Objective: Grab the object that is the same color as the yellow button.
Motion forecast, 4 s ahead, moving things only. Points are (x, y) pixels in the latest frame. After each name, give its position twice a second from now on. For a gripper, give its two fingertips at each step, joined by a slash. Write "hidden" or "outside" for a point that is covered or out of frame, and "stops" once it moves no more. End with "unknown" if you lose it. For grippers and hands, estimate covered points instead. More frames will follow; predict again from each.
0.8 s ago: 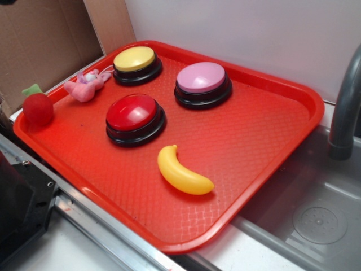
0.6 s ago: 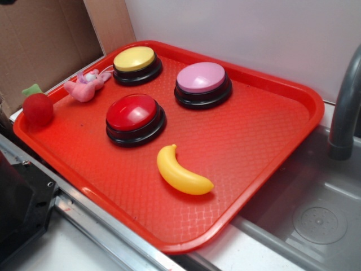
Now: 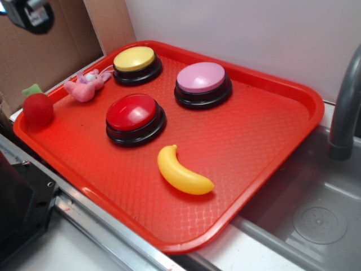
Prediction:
yellow toy banana: (180, 174) (180, 174) (180, 174) (180, 174) (182, 173) (185, 170) (175, 149) (139, 101) (117, 72)
robot's right gripper: (16, 11)/(46, 24) (79, 45)/(99, 69) (137, 76)/(131, 112) (177, 107)/(157, 149) (202, 146)/(173, 182) (209, 163)/(179, 196) (201, 162)/(183, 184) (164, 105)/(158, 129) (107, 53)/(119, 68)

